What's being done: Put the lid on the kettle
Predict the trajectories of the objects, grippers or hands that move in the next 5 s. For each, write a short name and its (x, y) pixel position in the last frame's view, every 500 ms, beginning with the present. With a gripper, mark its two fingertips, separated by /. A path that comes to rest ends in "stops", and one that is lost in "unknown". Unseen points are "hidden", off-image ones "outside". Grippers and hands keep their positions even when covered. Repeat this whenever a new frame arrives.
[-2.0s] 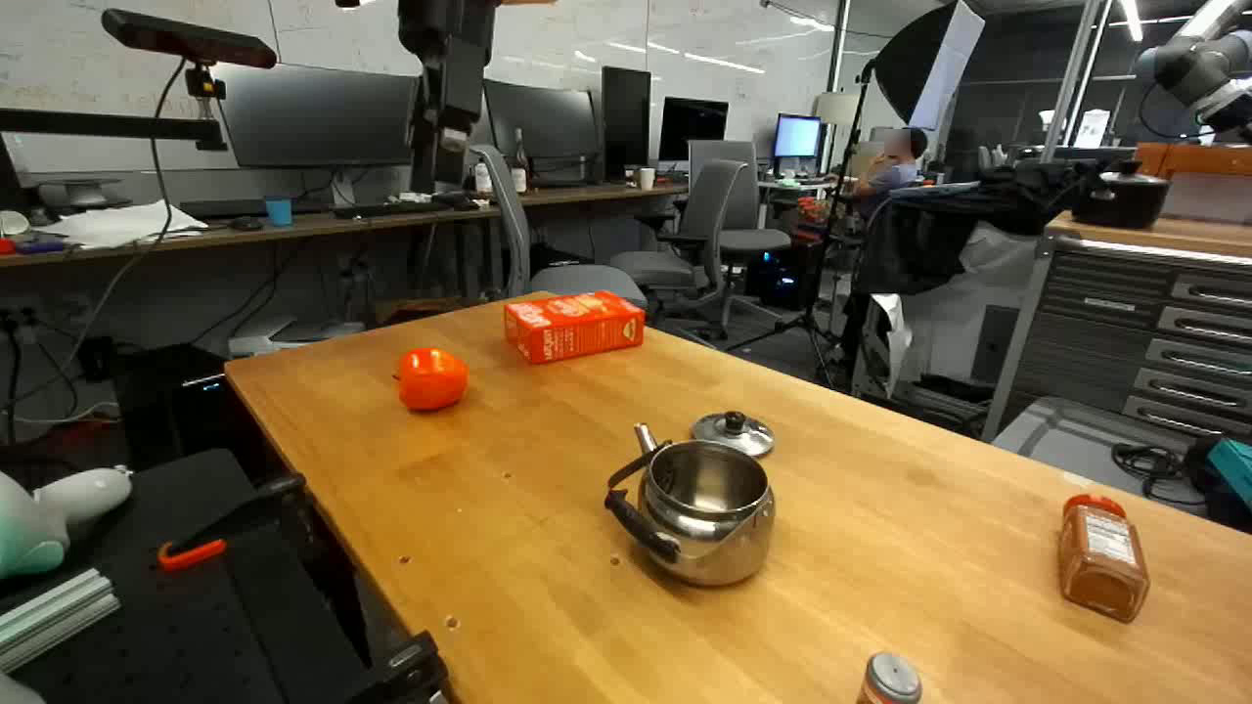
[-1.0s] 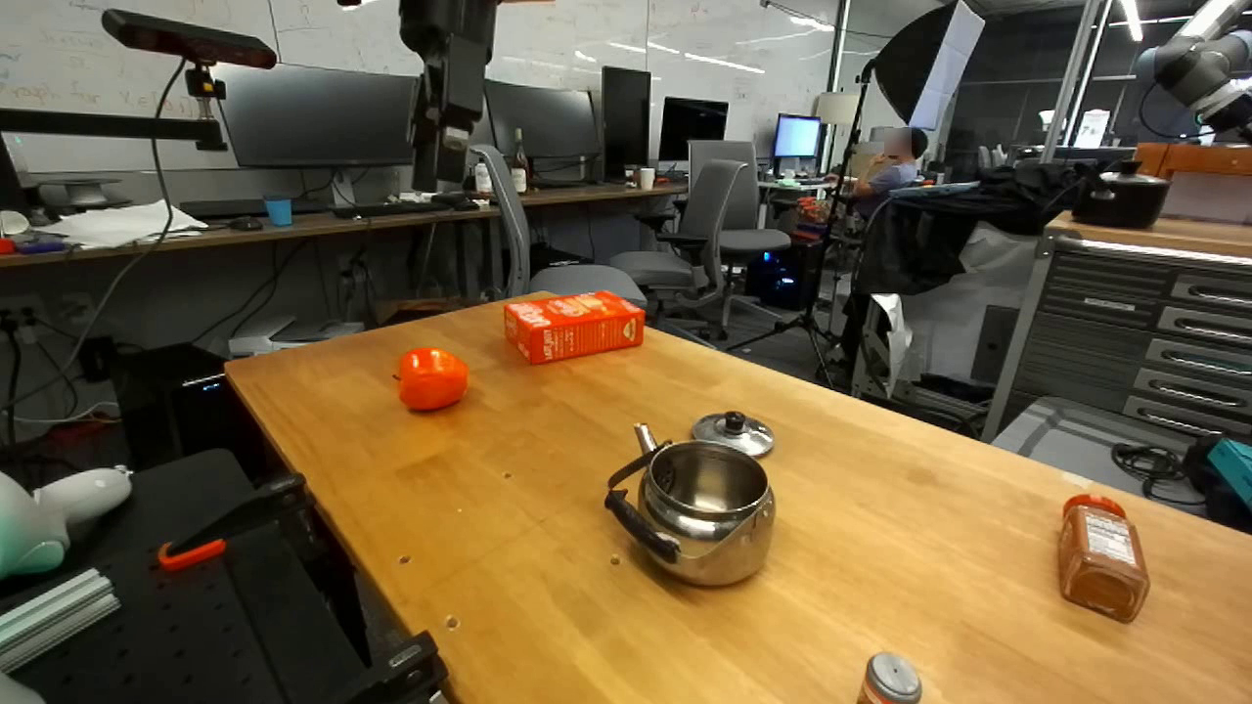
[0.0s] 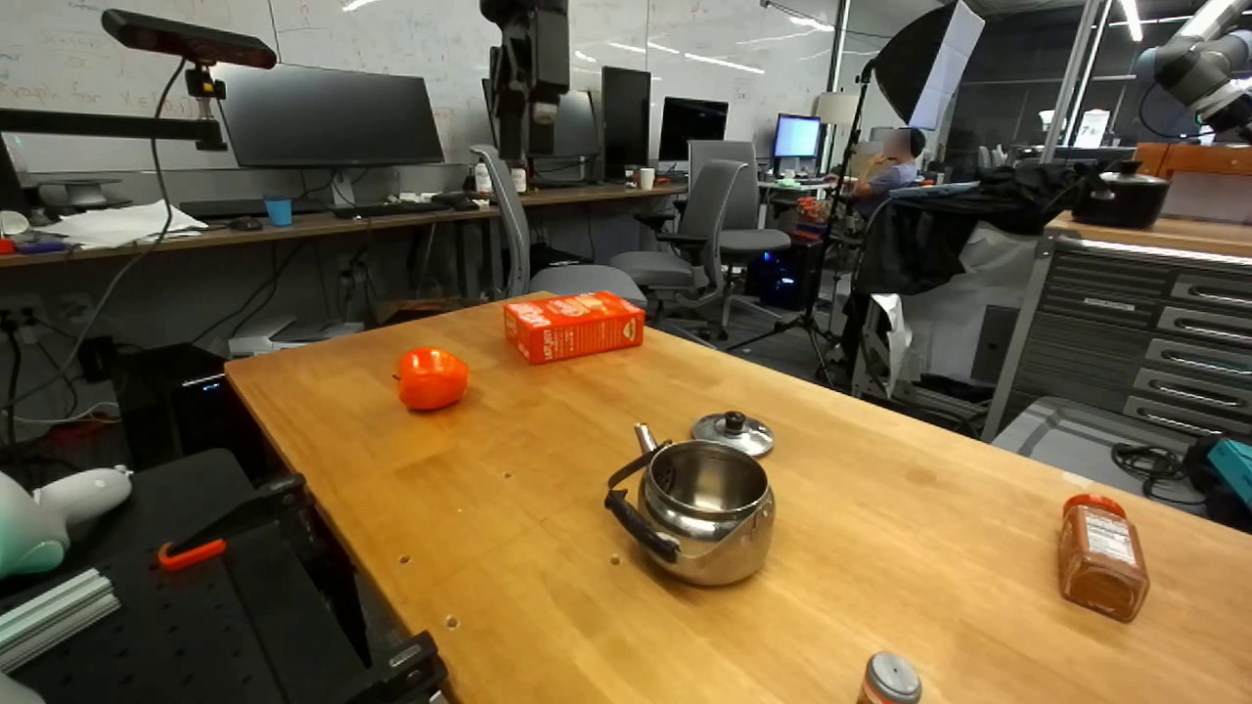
gripper: (542, 153)/(513, 160) (625, 184)/(596, 180) (679, 228)/(651, 213) (711, 264)/(686, 244) (744, 301)/(720, 275) (759, 344)/(735, 314) (753, 389)/(729, 356) (750, 416)/(725, 381) (746, 419)/(720, 386) (750, 422)/(724, 389) (744, 435)/(728, 414)

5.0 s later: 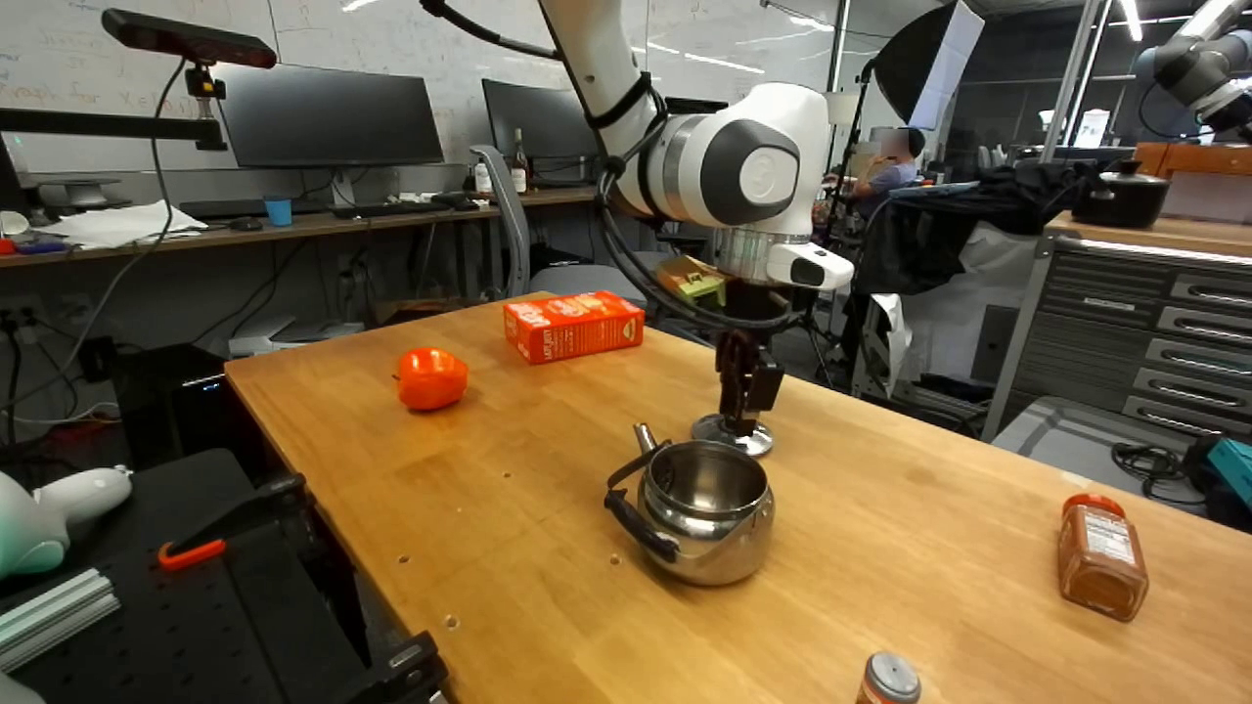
steel lid with black knob: (732, 432) (733, 431) (728, 407) (710, 369) (692, 347) (680, 339) (701, 359) (715, 404) (707, 448) (710, 467) (720, 474)
gripper: (744, 435)/(728, 414) (739, 430)/(732, 420) (734, 405)/(727, 395) (716, 364)/(709, 355) (698, 343)/(690, 335) (684, 333)/(677, 325) (710, 347)/(703, 336) (726, 405)/(720, 391) (710, 450)/(704, 436) (719, 460)/(711, 445) (731, 472)/(722, 457)

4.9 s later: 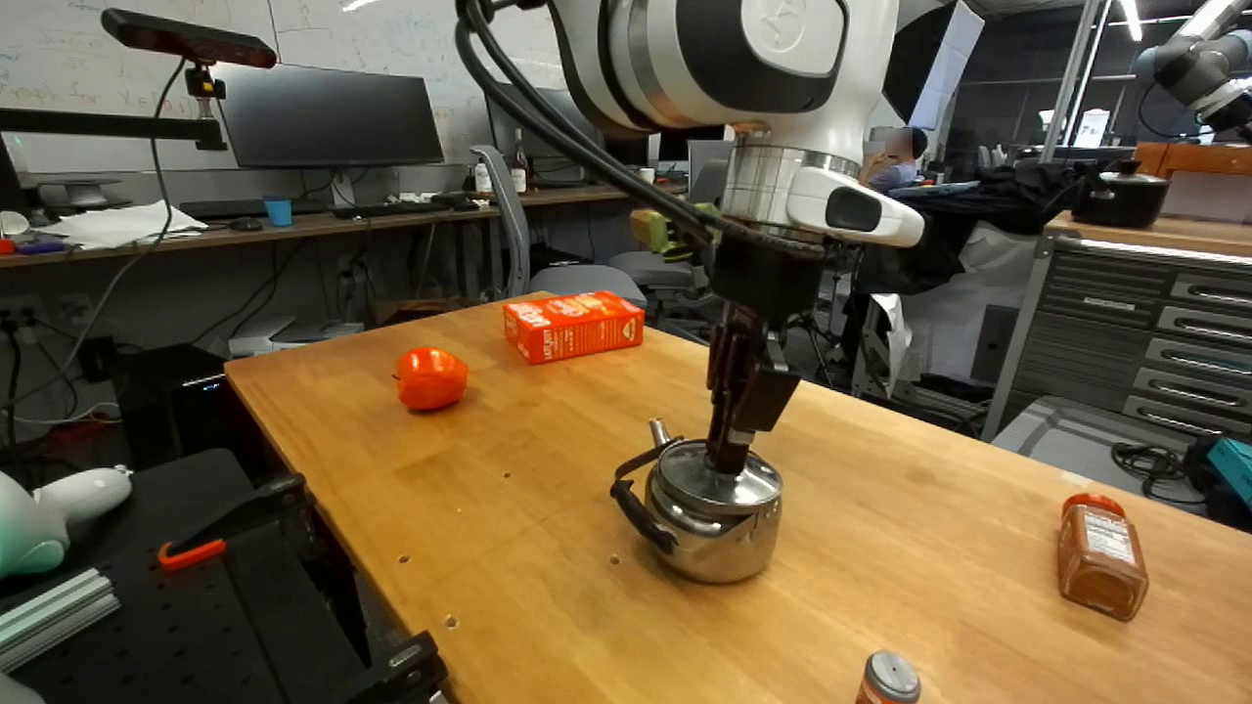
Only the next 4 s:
steel lid with black knob: (720, 475) (719, 469) (677, 458) (667, 461) stops
steel kettle with black handle: (706, 508) (711, 509) (669, 493) (659, 496) stops
gripper: (729, 471)/(720, 456) (730, 462)/(719, 447) (687, 451)/(676, 436) (673, 454)/(662, 438) (689, 424)/(659, 385) (663, 349)/(628, 318) (639, 287)/(592, 272) (642, 264)/(581, 253) (644, 261)/(581, 251)

